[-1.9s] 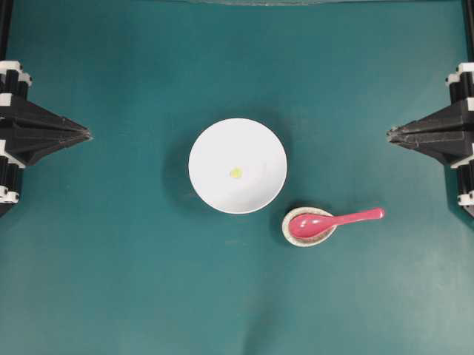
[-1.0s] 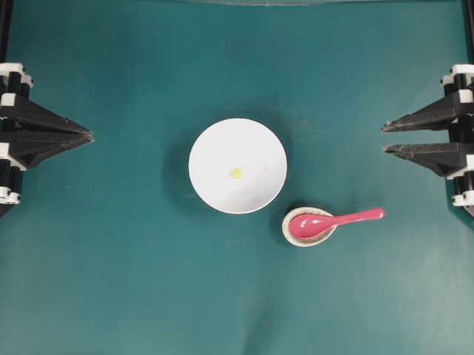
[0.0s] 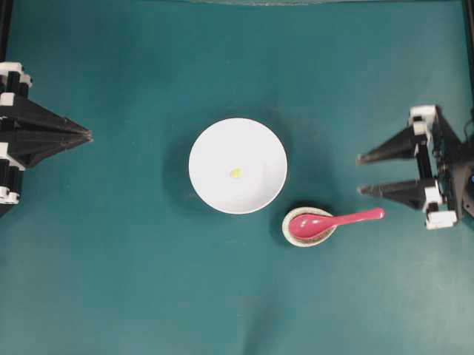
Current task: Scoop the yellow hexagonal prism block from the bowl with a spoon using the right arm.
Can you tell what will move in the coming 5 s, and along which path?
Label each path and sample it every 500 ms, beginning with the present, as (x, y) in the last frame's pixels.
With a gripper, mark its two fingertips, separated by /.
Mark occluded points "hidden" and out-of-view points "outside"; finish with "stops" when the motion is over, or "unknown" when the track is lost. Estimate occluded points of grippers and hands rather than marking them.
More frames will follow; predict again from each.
red soup spoon: (332, 222) (332, 222) (332, 222) (332, 222) (332, 222) (332, 222) (330, 220) (322, 211) (306, 192) (289, 173) (277, 161)
robot's right gripper: (371, 199)/(364, 153) (365, 218)/(358, 175) (356, 236)/(349, 195) (354, 237)/(347, 198) (352, 239)/(345, 199) (351, 235)/(346, 203) (350, 231)/(345, 205) (343, 218)/(338, 189) (327, 175)/(328, 147) (303, 167)/(307, 141) (298, 172)/(303, 147)

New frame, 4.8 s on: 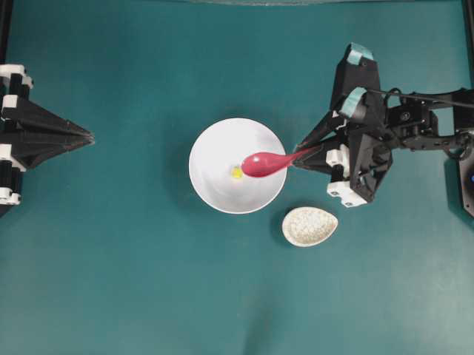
red soup spoon: (278, 160) (273, 161) (268, 162) (267, 163) (271, 167) (271, 168) (269, 169) (262, 169) (253, 168) (249, 161) (262, 146)
yellow hexagonal prism block: (236, 173) (236, 173) (236, 173) (236, 173) (236, 173) (236, 173) (235, 173) (228, 170) (219, 168) hidden (233, 164)
robot's right gripper: (298, 170)/(303, 144) (289, 168)/(295, 143) (279, 169)/(287, 145) (282, 173)/(291, 150) (282, 175)/(291, 153) (282, 177)/(291, 155) (278, 178)/(288, 156) (271, 176)/(281, 154) (260, 172)/(269, 152) (257, 166)/(263, 151) (271, 144)/(276, 126)

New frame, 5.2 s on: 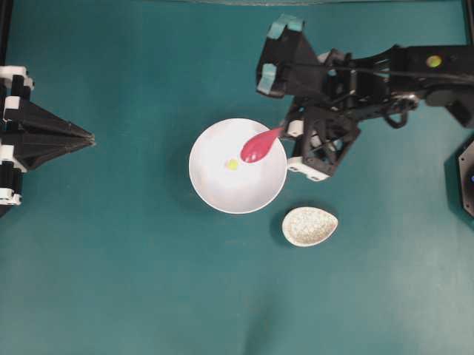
red soup spoon: (272, 137) (300, 173) (327, 209) (326, 214) (328, 213) (334, 209) (333, 216) (332, 223) stops
robot's right gripper: (292, 141)/(297, 122) (337, 198)/(343, 179) (344, 219)/(350, 202) (335, 218)/(341, 202) (330, 226)/(342, 190) (351, 210)/(361, 169) (365, 217)/(367, 173) (366, 223)/(364, 178) (370, 241)/(357, 197) (369, 234)/(355, 193) (365, 224)/(354, 182)

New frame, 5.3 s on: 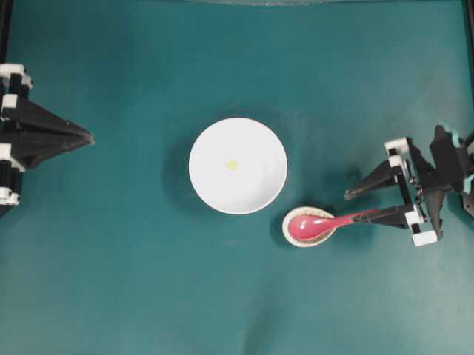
red soup spoon: (332, 223) (332, 223) (332, 223) (332, 223) (332, 223) (331, 223) (328, 224) (322, 219) (313, 188) (298, 169) (283, 159)
robot's right gripper: (362, 226)/(351, 185) (358, 230)/(348, 190) (355, 235)/(346, 196) (354, 237)/(346, 198) (354, 239)/(346, 200) (352, 236)/(345, 203) (348, 233)/(343, 208) (344, 228)/(339, 202) (330, 198)/(327, 170) (315, 172)/(315, 144) (293, 161)/(295, 135)

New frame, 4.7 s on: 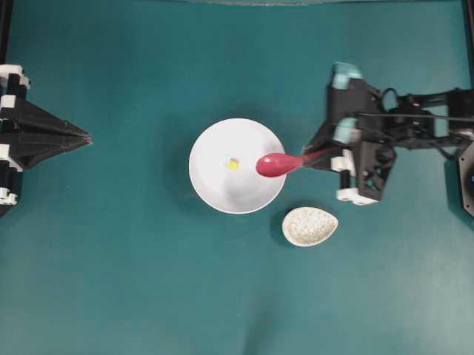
red soup spoon: (291, 161) (278, 158) (270, 156) (270, 161) (261, 164) (251, 164) (246, 163) (241, 161) (241, 161) (240, 158) (239, 145)
yellow hexagonal prism block: (233, 164) (233, 164) (233, 164) (233, 164) (224, 164) (215, 162) (209, 160) (209, 157) (220, 160) (220, 158) (217, 145)
robot's right gripper: (308, 168)/(309, 141) (284, 161)/(286, 134) (283, 165)/(285, 140) (283, 170)/(285, 145) (276, 171)/(278, 147) (265, 170)/(268, 146) (259, 169)/(263, 145) (255, 169)/(259, 145) (255, 169)/(259, 145) (254, 166)/(258, 142) (257, 153)/(261, 126)

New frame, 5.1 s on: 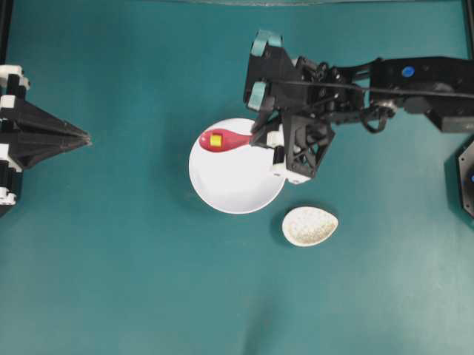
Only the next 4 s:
red soup spoon: (238, 140) (235, 124) (236, 124) (261, 124) (268, 124) (264, 122) stops
yellow hexagonal prism block: (216, 141) (212, 124) (213, 124) (236, 124) (242, 124) (239, 123) stops
robot's left gripper: (88, 129)/(87, 142) (88, 129)/(87, 142) (87, 128)/(86, 141) (86, 128)/(85, 141) (80, 125)/(78, 139) (85, 129)/(84, 142) stops
robot's right gripper: (257, 147)/(262, 120) (261, 134)/(265, 105) (262, 134)/(266, 105) (279, 132)/(284, 102) (285, 131)/(290, 102) (282, 130)/(287, 100) stops

